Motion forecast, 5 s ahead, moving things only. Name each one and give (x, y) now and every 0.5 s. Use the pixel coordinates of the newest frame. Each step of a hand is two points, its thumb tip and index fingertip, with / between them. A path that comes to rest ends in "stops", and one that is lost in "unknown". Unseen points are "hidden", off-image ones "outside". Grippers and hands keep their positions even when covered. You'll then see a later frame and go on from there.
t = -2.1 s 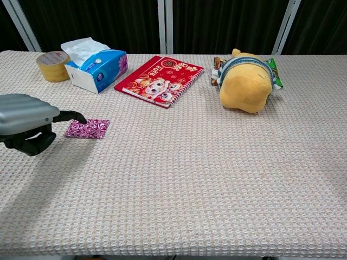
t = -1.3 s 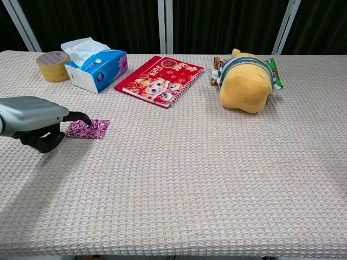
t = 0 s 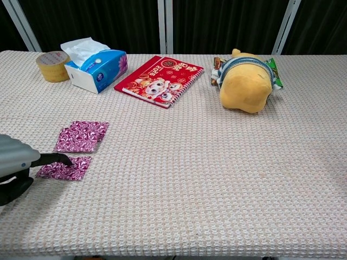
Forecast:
purple patterned playing card: (77, 140) (79, 139) (79, 139) (66, 138) (36, 137) (26, 136) stops
five-fingered robot hand: (32, 179)/(72, 165) (35, 168)/(73, 155) (51, 145)/(84, 133) (44, 148)/(75, 137) (12, 147)/(45, 135) (3, 143)/(37, 124) (40, 138)/(73, 93) (64, 147)/(94, 106) (74, 143)/(99, 112) (78, 142)/(98, 117) (76, 139)/(92, 118)

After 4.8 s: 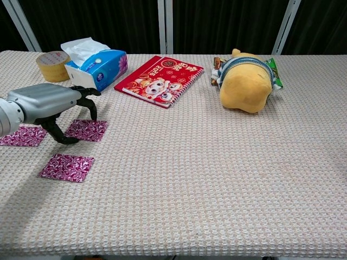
purple patterned playing card: (86, 131) (80, 128) (51, 151) (56, 161) (66, 165) (60, 167) stops
five-fingered robot hand: (79, 140)/(94, 120) (71, 138)/(88, 117) (40, 162)/(61, 138) (45, 173)/(66, 148) (56, 176)/(76, 152) (51, 178)/(72, 154) (44, 175)/(74, 145) (22, 146)/(48, 119) (20, 145)/(44, 118) (18, 147)/(39, 124) (20, 143)/(36, 123)

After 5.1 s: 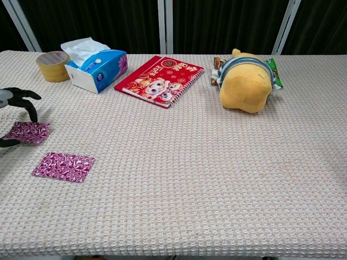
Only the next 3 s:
purple patterned playing card: (27, 133) (39, 136) (48, 158) (55, 160) (55, 161) (54, 165) (54, 166)
five-fingered robot hand: (20, 142)/(35, 122) (28, 147)/(46, 126) (38, 169)/(55, 146) (47, 171)/(62, 148) (46, 173)/(65, 148) (44, 177)/(68, 146) (41, 165)/(68, 127)

